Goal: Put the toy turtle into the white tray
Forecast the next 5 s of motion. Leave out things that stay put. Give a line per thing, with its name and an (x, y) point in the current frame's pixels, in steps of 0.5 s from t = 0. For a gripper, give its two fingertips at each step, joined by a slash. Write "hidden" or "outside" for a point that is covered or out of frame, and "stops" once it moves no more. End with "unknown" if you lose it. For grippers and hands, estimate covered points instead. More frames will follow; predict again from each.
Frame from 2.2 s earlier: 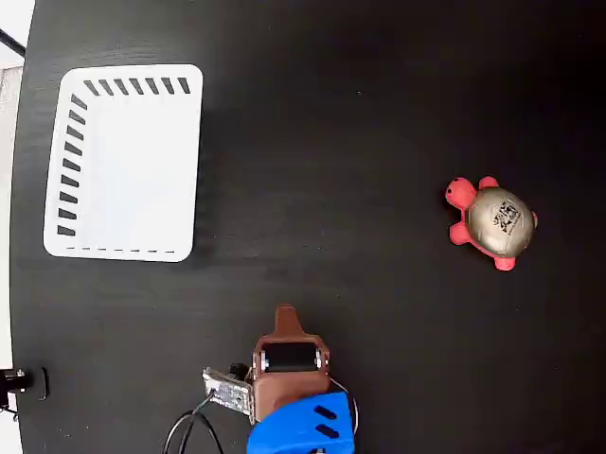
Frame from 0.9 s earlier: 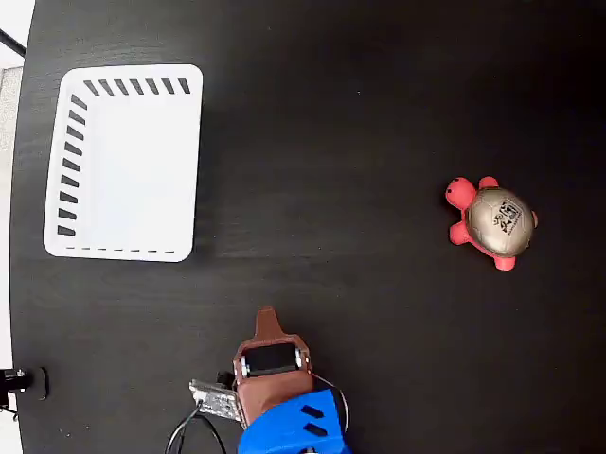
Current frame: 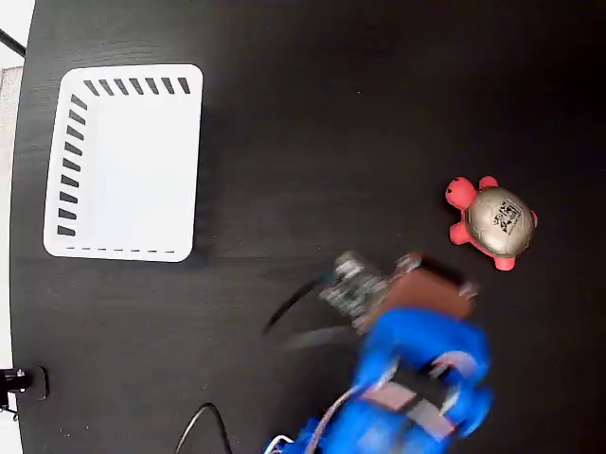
red toy turtle with gold shell: (492, 220) (492, 220) (492, 220) (492, 220) (491, 222) (489, 224) (488, 226) (490, 227) (455, 197) (304, 154) (153, 151)
brown robot gripper: (429, 271)/(426, 277) (506, 246)/(494, 264) (515, 225)/(493, 259) (519, 205)/(488, 255) (517, 202)/(485, 254) (513, 202)/(484, 253) (508, 202)/(482, 252) (511, 202)/(483, 253) (477, 169)/(451, 228) (319, 119)/(309, 193) (164, 110)/(163, 188)

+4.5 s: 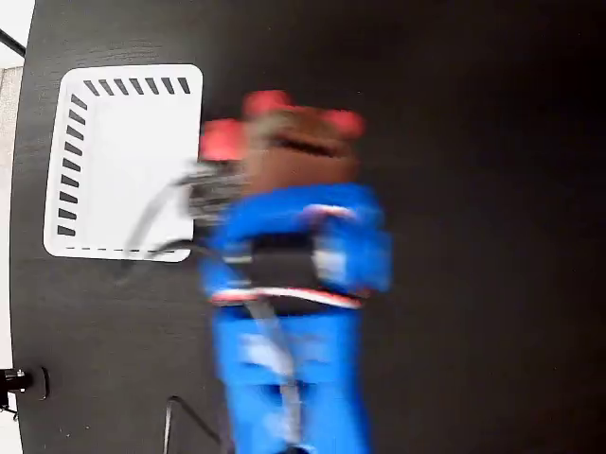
red toy turtle with gold shell: (287, 151) (143, 151) (120, 150) (107, 150) (110, 151) (113, 153) (121, 156) (143, 164) stops
brown robot gripper: (301, 115)/(293, 191) (155, 110)/(153, 188) (126, 106)/(133, 183) (108, 103)/(121, 178) (111, 104)/(124, 179) (113, 105)/(126, 180) (115, 104)/(128, 182) (110, 109)/(125, 181) (102, 128)/(114, 173) (138, 151)/(144, 172) (245, 209)/(246, 219)

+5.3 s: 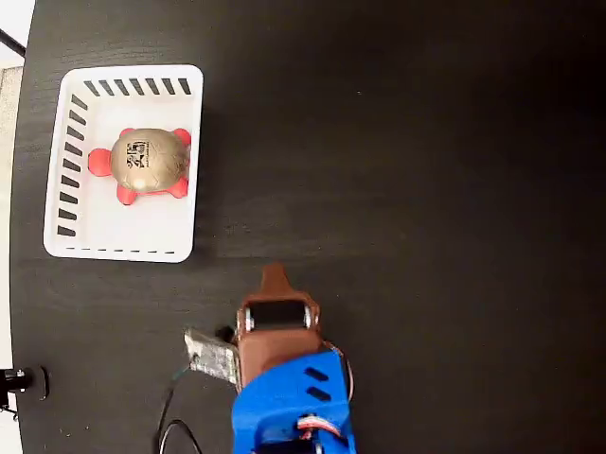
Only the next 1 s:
brown robot gripper: (274, 265)/(275, 272) (281, 298)/(282, 305) (287, 305)/(287, 311)

